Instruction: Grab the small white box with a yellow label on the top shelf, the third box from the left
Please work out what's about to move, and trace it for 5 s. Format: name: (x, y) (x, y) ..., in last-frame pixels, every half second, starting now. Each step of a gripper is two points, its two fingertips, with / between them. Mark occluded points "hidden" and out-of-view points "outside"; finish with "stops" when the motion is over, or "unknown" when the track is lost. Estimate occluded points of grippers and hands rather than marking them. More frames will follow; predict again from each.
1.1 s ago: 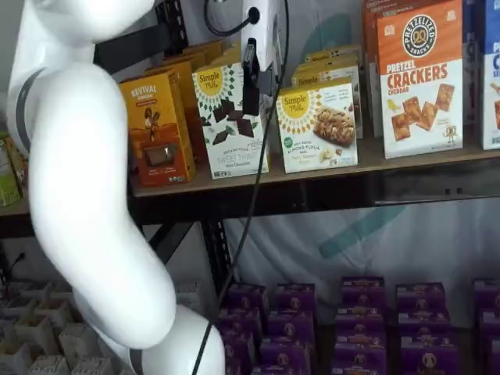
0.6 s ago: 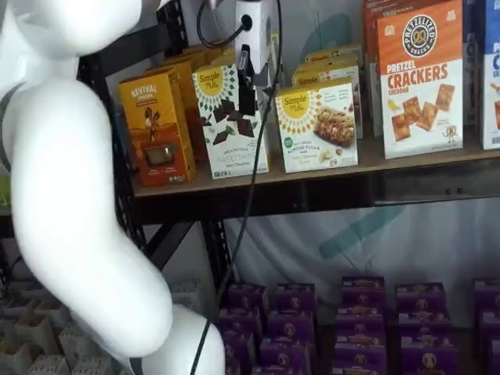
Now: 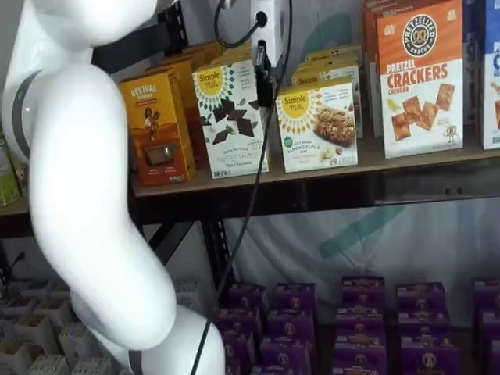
white and yellow almond flour bar box: (317, 126) (317, 126) (317, 126) (317, 126) (317, 126) (317, 126) (317, 126) (317, 126) (316, 126) (310, 129) (296, 137)
gripper: (265, 105)/(275, 78) (286, 105)/(294, 83) (292, 112)/(299, 93) (291, 113)/(298, 98) (291, 113)/(297, 101) (291, 116)/(296, 105) (292, 115)/(296, 106) (295, 113)/(298, 105) (295, 111)/(298, 105) (289, 111)/(292, 105) (273, 119)/(277, 113)

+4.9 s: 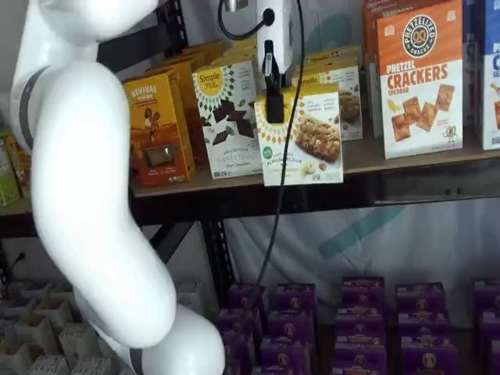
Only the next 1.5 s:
white and yellow almond flour bar box: (300, 135) (280, 145) (262, 153) (244, 167)
gripper: (277, 118)/(281, 111) (257, 126)/(261, 119) (237, 133)/(242, 126) (216, 146)/(222, 139)

